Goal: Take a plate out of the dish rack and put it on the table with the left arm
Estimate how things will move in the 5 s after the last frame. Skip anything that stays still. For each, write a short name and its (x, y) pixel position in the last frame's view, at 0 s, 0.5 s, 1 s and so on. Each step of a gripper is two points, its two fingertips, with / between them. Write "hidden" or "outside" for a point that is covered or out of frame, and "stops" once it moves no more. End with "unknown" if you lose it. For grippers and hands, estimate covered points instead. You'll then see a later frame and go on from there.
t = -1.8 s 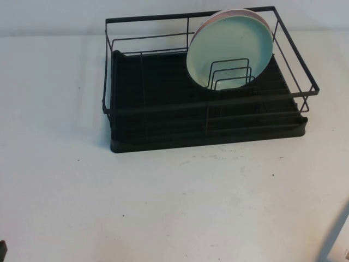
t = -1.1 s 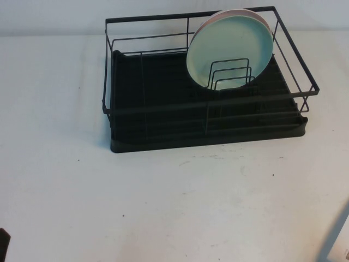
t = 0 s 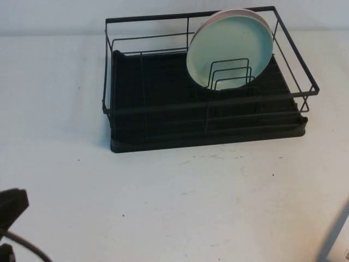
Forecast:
light green plate: (230, 53) (230, 53) (230, 53) (230, 53) (230, 53) (230, 53) (230, 53) (230, 51) (230, 35) (225, 0) (222, 77)
robot's left gripper: (25, 194)/(25, 194) (96, 99)/(97, 100) (152, 34)/(165, 55) (183, 30)/(196, 48) (204, 16)/(217, 31) (203, 23)/(215, 38) (203, 29)/(216, 41) (204, 33)/(206, 34) (202, 13)/(203, 14) outside (199, 40)/(200, 42)

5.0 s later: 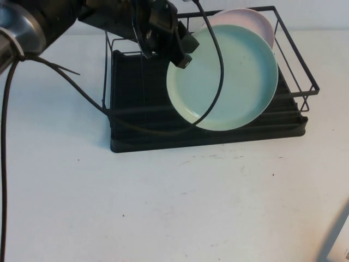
light green plate: (222, 77) (231, 119) (225, 178) (218, 208) stops
robot's left gripper: (199, 40)/(200, 42) (207, 74)/(207, 75) (186, 167)/(187, 167) (184, 180)/(186, 180) (162, 156)/(172, 161) (109, 121)/(110, 121) (52, 170)/(52, 170) (13, 199)/(13, 199) outside outside outside

